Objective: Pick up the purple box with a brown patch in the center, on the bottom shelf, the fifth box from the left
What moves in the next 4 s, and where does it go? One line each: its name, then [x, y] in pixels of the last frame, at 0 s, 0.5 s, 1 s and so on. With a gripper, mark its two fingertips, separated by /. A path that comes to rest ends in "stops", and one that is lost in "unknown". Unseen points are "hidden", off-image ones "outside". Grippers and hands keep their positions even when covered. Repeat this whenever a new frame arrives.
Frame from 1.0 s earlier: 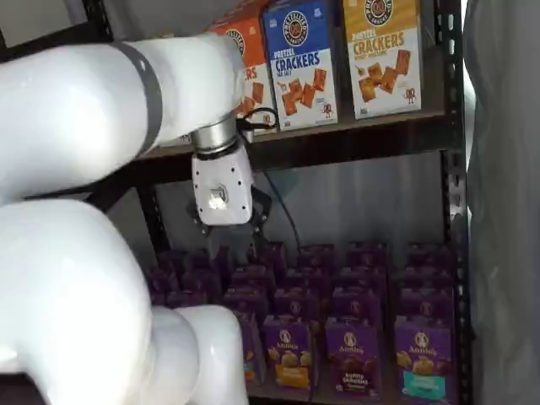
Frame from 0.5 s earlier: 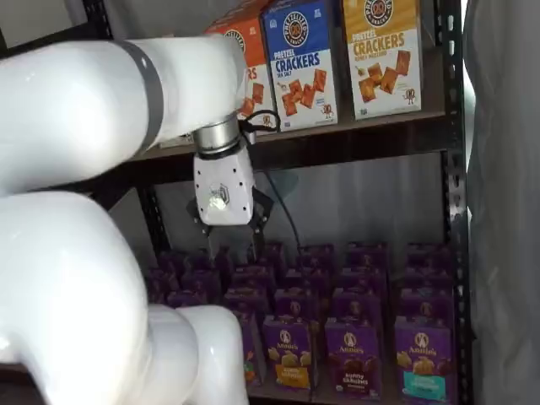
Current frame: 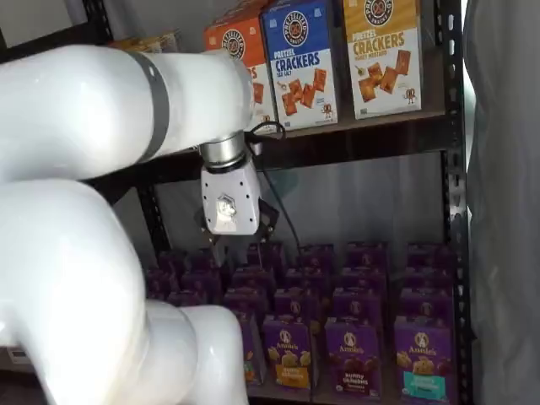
gripper: [223, 259]/[264, 260] [233, 276]/[273, 277] [244, 293]/[283, 294] [257, 314]/[294, 315] [266, 324]/[302, 327] [282, 331]/[318, 331] [295, 335]/[330, 335] [302, 331]/[334, 330] [307, 325]/[339, 325]

